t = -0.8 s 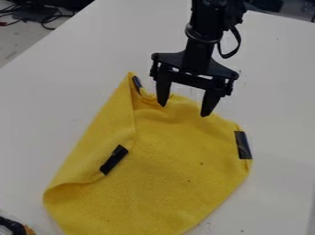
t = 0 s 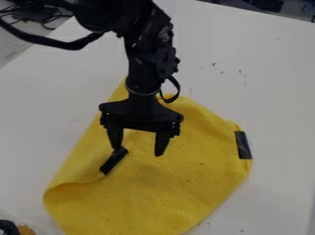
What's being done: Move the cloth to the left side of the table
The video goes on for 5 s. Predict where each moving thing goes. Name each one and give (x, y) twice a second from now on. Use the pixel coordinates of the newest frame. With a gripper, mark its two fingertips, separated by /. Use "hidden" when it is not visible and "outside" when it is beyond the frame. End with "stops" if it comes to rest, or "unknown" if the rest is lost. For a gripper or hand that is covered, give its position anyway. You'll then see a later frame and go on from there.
yellow cloth with black tape: (145, 168) (145, 168) (145, 168) (145, 168) (145, 168) (145, 168) (145, 168) (145, 168) (145, 168) (146, 165) (127, 158)
black robot gripper: (116, 149)/(157, 156) (110, 151)/(143, 155) (104, 153)/(128, 155) (100, 154)/(115, 154) (101, 156)/(109, 156) (95, 154)/(114, 155) (88, 158)/(125, 160) (95, 160)/(116, 162) (99, 160)/(110, 162) (99, 147)/(109, 148) (78, 144)/(87, 143)

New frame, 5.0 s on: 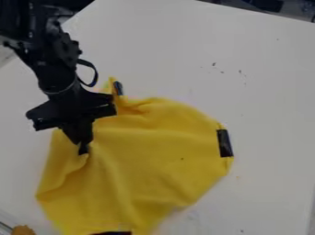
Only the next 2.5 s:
yellow cloth with black tape: (127, 158) (105, 155) (102, 152) (102, 150) (96, 153) (91, 158)
black robot gripper: (78, 144)/(87, 143) (53, 137)/(63, 136) (52, 126)/(62, 125) (55, 118)/(65, 117) (42, 121)/(60, 118) (13, 123)/(53, 120)

